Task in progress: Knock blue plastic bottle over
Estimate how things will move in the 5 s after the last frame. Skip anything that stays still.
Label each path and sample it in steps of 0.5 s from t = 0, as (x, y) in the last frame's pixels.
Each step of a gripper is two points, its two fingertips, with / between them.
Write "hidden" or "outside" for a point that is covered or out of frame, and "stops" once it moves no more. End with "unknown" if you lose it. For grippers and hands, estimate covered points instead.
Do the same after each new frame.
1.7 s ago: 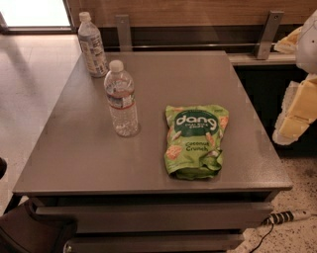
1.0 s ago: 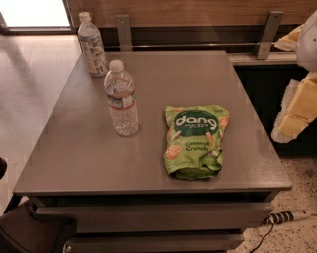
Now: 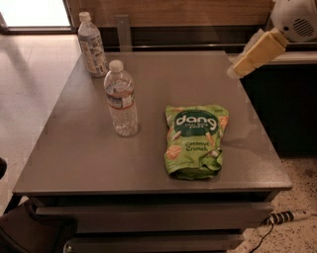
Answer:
robot gripper with yellow fingers: (231, 74)/(265, 0) (210, 54)/(248, 0) (192, 45)/(232, 0) (174, 42)/(215, 0) (157, 40)/(198, 0) (137, 46)/(177, 2) (117, 52)/(156, 10) (105, 57)/(141, 20) (100, 63)/(135, 31) (93, 62)/(128, 31) (85, 60)/(119, 30)

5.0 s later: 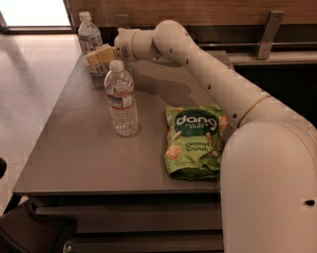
plastic bottle with blue-white label: (93, 47) (93, 47) (91, 47) (90, 48) (89, 48) (88, 48) (94, 41) (104, 31) (112, 26) (118, 38) (114, 53)
robot gripper with yellow fingers: (85, 60)/(119, 30) (80, 59)/(110, 33) (79, 55)/(98, 37) (81, 52)/(89, 41) (80, 52)/(88, 42) (79, 52)/(87, 42) (85, 47)/(92, 37) (95, 38)/(100, 30) (103, 32)/(108, 25) (108, 44)/(113, 36) (105, 61)/(109, 52)

